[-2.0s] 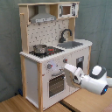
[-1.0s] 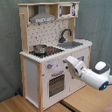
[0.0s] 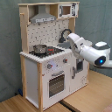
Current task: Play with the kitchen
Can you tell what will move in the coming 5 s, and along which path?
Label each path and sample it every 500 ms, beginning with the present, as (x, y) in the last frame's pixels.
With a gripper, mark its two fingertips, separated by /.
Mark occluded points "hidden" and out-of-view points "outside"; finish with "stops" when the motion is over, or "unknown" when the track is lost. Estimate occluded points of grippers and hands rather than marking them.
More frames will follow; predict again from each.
gripper: (67, 38)/(70, 46) (68, 33)/(70, 42) (66, 32)/(69, 42) (63, 32)/(66, 41) (60, 31)/(65, 41) (59, 32)/(64, 41) (57, 33)/(62, 42) (55, 33)/(62, 41) (54, 34)/(61, 41) (53, 34)/(61, 41) (53, 35)/(61, 41)

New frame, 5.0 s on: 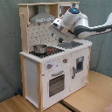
gripper: (53, 35)/(61, 41) (53, 37)/(61, 43) (52, 40)/(61, 44) (51, 41)/(60, 45) (49, 42)/(58, 46) (48, 42)/(57, 46) (46, 42)/(55, 46) (44, 43)/(53, 46) (42, 44)/(51, 47) (41, 45)/(50, 48) (40, 46)/(49, 48)

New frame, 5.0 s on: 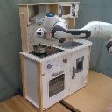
small silver pot: (40, 49) (40, 49) (40, 49) (42, 48) (45, 45) (50, 42) (54, 39) (59, 38) (62, 38) (64, 39) (67, 40)
gripper: (40, 46)/(49, 48) (41, 48)/(50, 50) (42, 50)/(51, 51) (48, 50)/(48, 50) (52, 47)/(52, 47) (56, 43)/(56, 43) (61, 40)/(61, 40) (66, 38)/(66, 38) (68, 38)/(68, 38) (71, 39)/(71, 39) (73, 41)/(73, 41)

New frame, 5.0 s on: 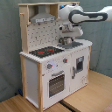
small silver pot: (67, 40) (69, 41) (71, 43) (74, 43) (76, 43) (76, 40) (74, 38) (72, 39) (70, 42) (69, 45) (69, 46)
gripper: (73, 41)/(73, 41) (75, 42)/(75, 42) (77, 43)/(77, 43) (79, 44)/(79, 44) (81, 44)/(81, 44) (82, 41)/(82, 41) (79, 40)/(79, 40) (75, 41)/(75, 41) (73, 43)/(73, 43) (73, 46)/(73, 46) (70, 44)/(76, 47)

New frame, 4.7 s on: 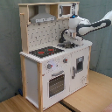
gripper: (73, 46)/(73, 46) (69, 44)/(75, 47) (66, 41)/(72, 44) (65, 37)/(72, 40) (64, 33)/(72, 37) (64, 32)/(71, 36) (63, 31)/(71, 35) (61, 30)/(69, 35) (59, 30)/(67, 35) (56, 31)/(65, 36) (52, 33)/(62, 38)

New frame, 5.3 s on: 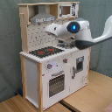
gripper: (49, 35)/(59, 39) (45, 38)/(55, 42) (40, 45)/(50, 46) (39, 54)/(48, 54) (37, 64)/(46, 63) (36, 69)/(45, 68) (36, 72)/(44, 72) (36, 73)/(43, 75) (37, 75)/(44, 78) (38, 75)/(44, 79) (39, 73)/(43, 79)

